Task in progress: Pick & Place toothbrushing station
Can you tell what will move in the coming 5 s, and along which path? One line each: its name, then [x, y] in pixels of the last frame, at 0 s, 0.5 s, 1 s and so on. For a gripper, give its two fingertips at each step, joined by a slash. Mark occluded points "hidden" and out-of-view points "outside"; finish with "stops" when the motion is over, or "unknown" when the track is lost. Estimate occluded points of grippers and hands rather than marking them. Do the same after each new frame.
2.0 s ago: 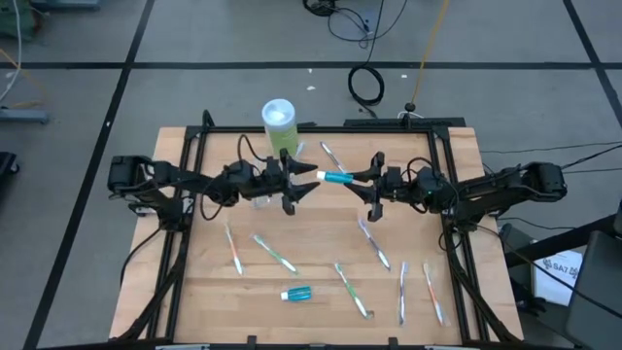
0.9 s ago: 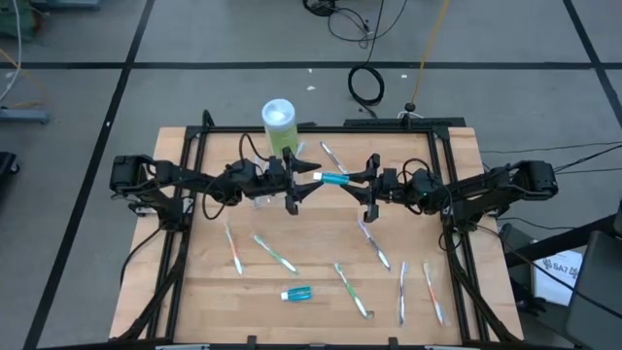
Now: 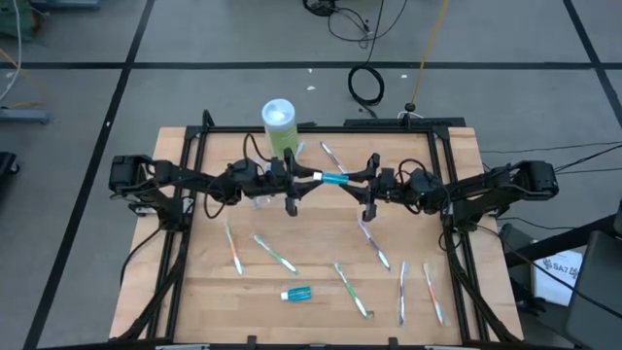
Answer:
small teal bottle with white cap: [331, 178] [332, 181] [308, 174] [277, 178] [275, 180] [272, 183] [271, 185] [272, 187] [272, 189] [274, 186] [276, 184]
robot's left gripper: [322, 175]/[323, 184] [323, 178]/[324, 185] [300, 171]/[302, 177] [273, 175]/[276, 180] [273, 179]/[277, 185] [266, 179]/[269, 184] [266, 184]/[269, 189] [265, 185]/[268, 192] [265, 182]/[268, 192] [279, 176]/[282, 186] [285, 174]/[287, 184]
robot's right gripper: [339, 183]/[340, 176] [338, 184]/[340, 172] [346, 175]/[351, 164] stops

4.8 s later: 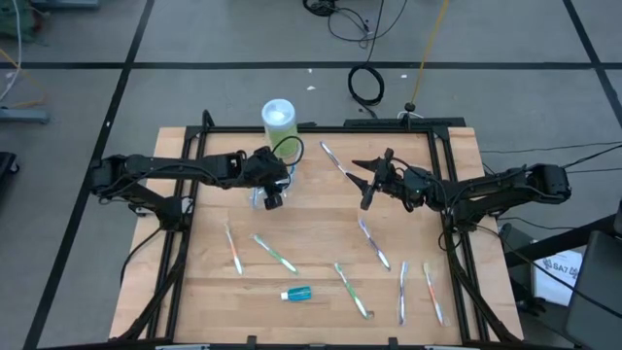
robot's left gripper: [285, 174]/[287, 183] [284, 177]/[285, 187] [278, 178]/[280, 188] [279, 182]/[281, 188] [282, 177]/[284, 183] [276, 167]/[280, 173] [276, 165]/[281, 170] [277, 172]/[282, 176] [273, 177]/[278, 182] [267, 176]/[275, 186] [271, 162]/[279, 173]

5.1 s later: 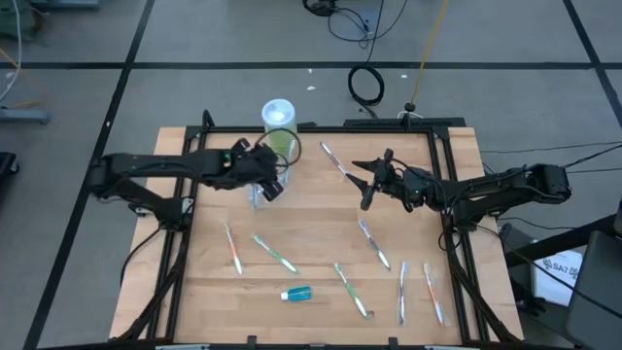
purple and white toothbrush: [336, 161] [336, 161] [336, 161] [336, 161] [336, 162] [333, 160] [331, 158] [318, 192] [302, 204] stops
robot's left gripper: [269, 159]/[277, 170] [262, 155]/[270, 166] [255, 143]/[264, 155] [255, 142]/[264, 153] [255, 142]/[264, 153] [257, 144]/[266, 154] [271, 161]/[278, 173] [292, 176]/[296, 189] [297, 188]/[298, 202] [305, 199]/[305, 213] [301, 197]/[302, 210]
robot's right gripper: [346, 173]/[352, 163] [348, 175]/[354, 165] [343, 172]/[350, 165] [342, 176]/[351, 169] [343, 177]/[346, 174] [341, 173]/[342, 172] [344, 170]/[345, 168] [334, 196]/[334, 193] [319, 205]/[318, 203] stops

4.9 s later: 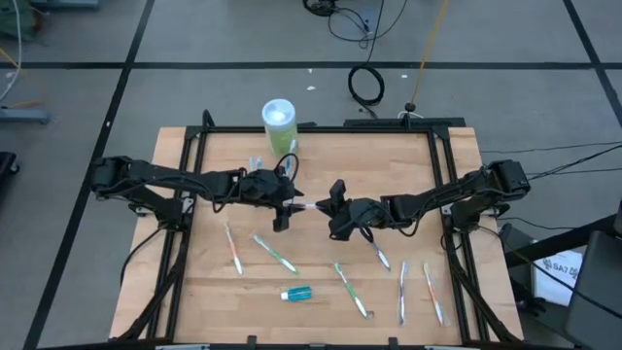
purple and white toothbrush: [302, 205] [302, 204] [302, 204] [302, 204] [302, 204] [300, 199] [298, 193] [296, 188] [299, 173] [298, 161] [289, 157]
robot's left gripper: [303, 196]/[304, 209] [302, 201]/[302, 207] [306, 200]/[305, 208] [312, 198]/[313, 210] [311, 199]/[312, 208] [312, 206]/[312, 207] [311, 203]/[311, 203] [302, 182]/[302, 183] [305, 162]/[305, 163] [309, 147]/[309, 148] [290, 147]/[290, 148]
robot's right gripper: [317, 206]/[316, 204] [317, 206]/[316, 204] [316, 206]/[316, 204] [316, 206]/[316, 204] [316, 206]/[316, 204] [316, 206]/[316, 204] [318, 202]/[318, 194] [334, 188]/[337, 179] [356, 180]/[360, 170] [361, 186]/[365, 176] [361, 185]/[365, 176]

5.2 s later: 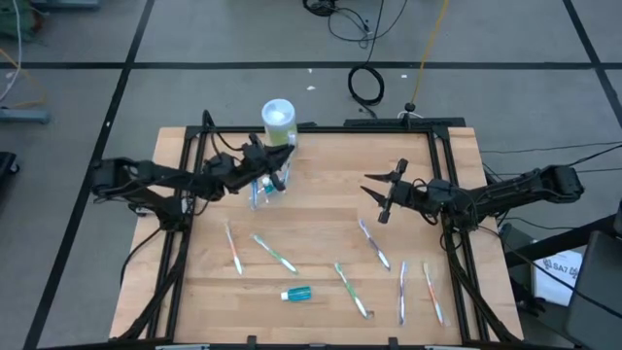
robot's left gripper: [294, 146]/[294, 147] [298, 149]/[298, 149] [298, 154]/[299, 154] [292, 153]/[294, 154] [289, 158]/[291, 160] [287, 158]/[290, 161] [285, 156]/[292, 162] [287, 168]/[293, 176] [284, 209]/[288, 217] [259, 242]/[265, 246] [230, 242]/[239, 241]

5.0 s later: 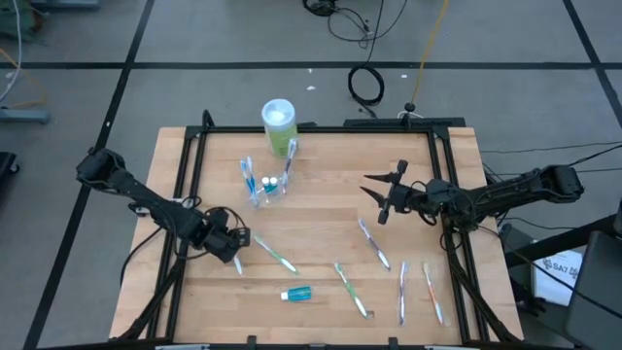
orange and white toothbrush: [233, 249] [233, 249] [232, 248] [232, 245] [233, 241] [235, 232] [245, 202] [255, 172] [263, 158] [265, 166] [254, 173]
robot's left gripper: [230, 242]/[239, 241] [217, 233]/[226, 232] [217, 228]/[226, 227] [217, 228]/[222, 227] [227, 226]/[230, 226] [254, 206]/[257, 208] [255, 166]/[258, 168] [262, 144]/[265, 146] [276, 136]/[279, 138] [278, 146]/[281, 148] [260, 154]/[263, 156]

